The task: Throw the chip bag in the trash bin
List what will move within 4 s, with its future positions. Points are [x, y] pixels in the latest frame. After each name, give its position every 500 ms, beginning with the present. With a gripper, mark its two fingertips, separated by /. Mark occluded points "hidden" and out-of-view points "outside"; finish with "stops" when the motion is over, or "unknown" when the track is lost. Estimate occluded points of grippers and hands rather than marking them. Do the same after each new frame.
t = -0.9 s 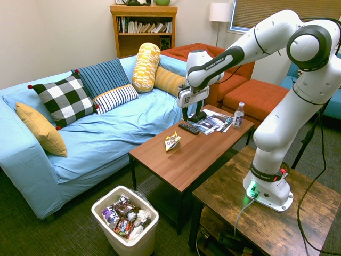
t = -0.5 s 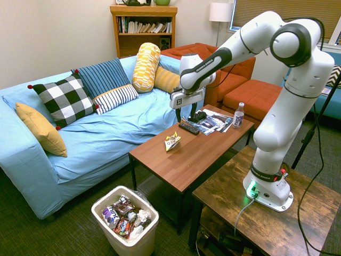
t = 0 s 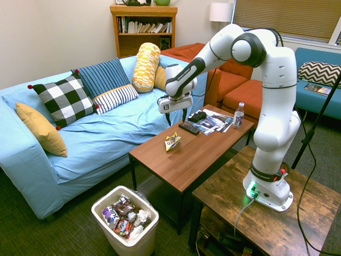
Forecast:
yellow chip bag: [172, 142] [172, 142] [172, 142] [172, 142] [168, 139] [163, 135] [153, 141] [136, 162] [124, 177]
robot gripper: [170, 126]/[183, 121] [169, 137]/[181, 132] [169, 140]/[181, 136] [169, 143]/[181, 139] [167, 140]/[176, 137] [165, 136]/[169, 134] [156, 141]/[159, 140] [140, 161]/[142, 160] [128, 175]/[130, 174]

